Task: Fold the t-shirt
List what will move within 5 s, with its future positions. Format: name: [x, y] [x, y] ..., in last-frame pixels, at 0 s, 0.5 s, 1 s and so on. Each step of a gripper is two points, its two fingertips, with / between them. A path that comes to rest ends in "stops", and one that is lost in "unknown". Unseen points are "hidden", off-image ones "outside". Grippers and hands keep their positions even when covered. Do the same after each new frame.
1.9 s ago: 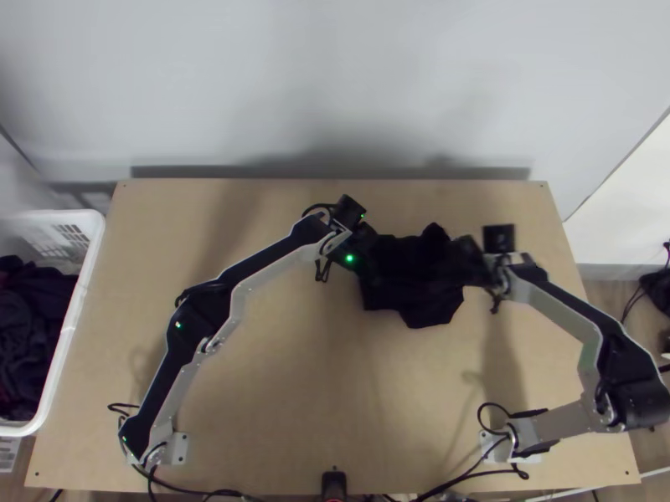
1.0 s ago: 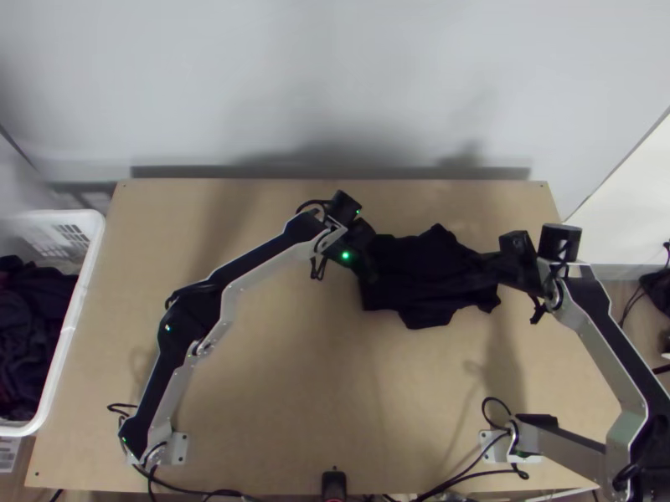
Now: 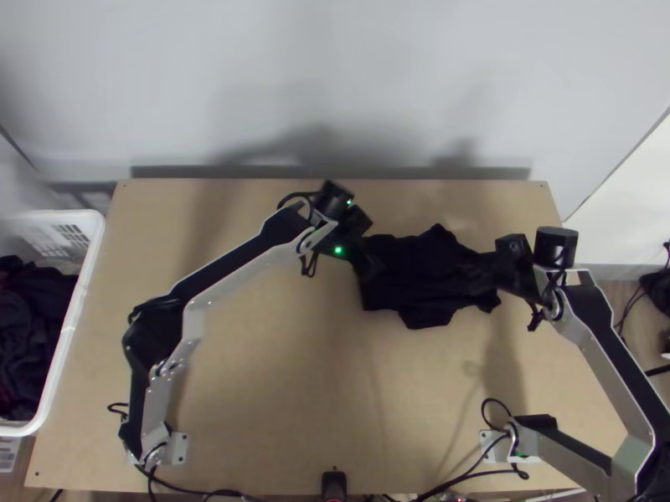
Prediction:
black t-shirt: [425, 275] [425, 275] [425, 275] [425, 275] [425, 275] [425, 275] [425, 274] [424, 274] [422, 272] [423, 261] [420, 233]
robot's left gripper: [364, 247]/[383, 272] [333, 244]/[354, 273] [293, 240]/[317, 267] [270, 244]/[296, 270] [261, 243]/[288, 267] [255, 240]/[282, 264] [248, 241]/[276, 265] [240, 240]/[268, 263] [234, 239]/[263, 261] [231, 233]/[260, 255] [230, 228]/[260, 250]
robot's right gripper: [448, 266]/[478, 255] [430, 291]/[460, 273] [414, 321]/[432, 287] [390, 325]/[398, 291] [381, 323]/[386, 290] [383, 312]/[386, 280] [381, 313]/[383, 281] [378, 312]/[379, 281] [376, 297]/[376, 293] [376, 253]/[377, 250] [400, 206]/[403, 203]

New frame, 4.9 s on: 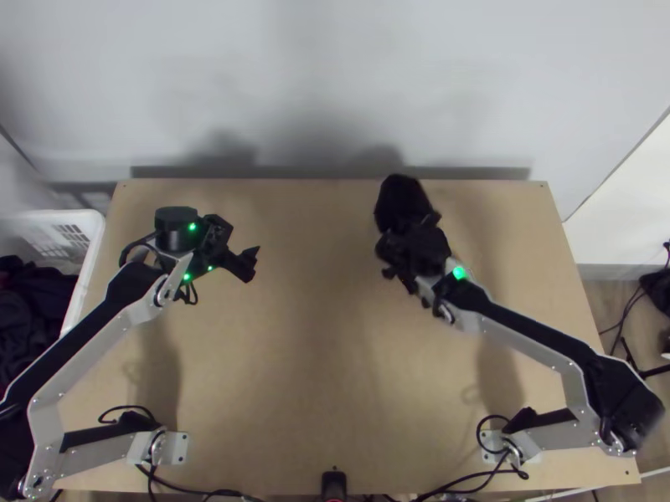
black t-shirt: [417, 238] [434, 209] [442, 178] [439, 182] [468, 208] [479, 219] [490, 229] [497, 235] stops
robot's left gripper: [230, 228]/[260, 250] [232, 231]/[262, 252] [230, 231]/[260, 253] [229, 235]/[260, 257] [235, 238]/[264, 259] [242, 243]/[270, 265] [250, 250]/[277, 273] [253, 255]/[279, 278] [255, 256]/[282, 280] [253, 252]/[281, 277] [197, 230]/[235, 251]
robot's right gripper: [393, 217]/[395, 214] [439, 167]/[442, 165] [448, 123]/[452, 121] [449, 127]/[453, 126] [503, 180]/[507, 180] [532, 214]/[535, 214] [526, 235]/[556, 238] [545, 242]/[579, 249] [561, 235]/[598, 243] [546, 218]/[589, 218] [526, 243]/[579, 235]

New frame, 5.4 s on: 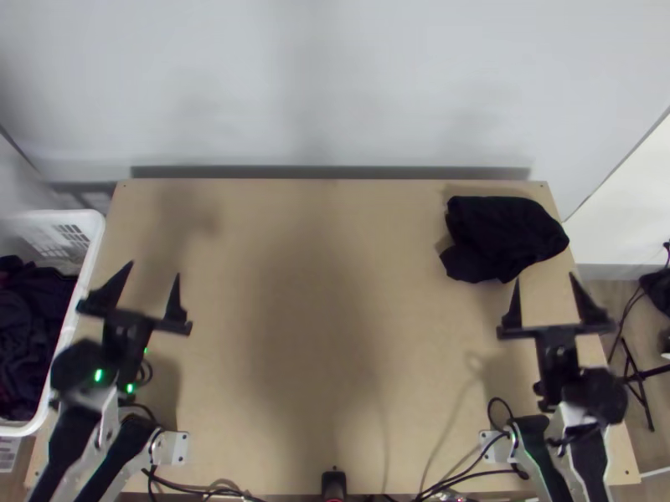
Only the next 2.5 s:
robot's left gripper: [135, 262]/[183, 275] [159, 299]/[199, 314] [149, 305]/[189, 318] [150, 307]/[189, 321] stops
robot's right gripper: [511, 278]/[567, 271] [460, 309]/[505, 289] [452, 328]/[490, 305] stops

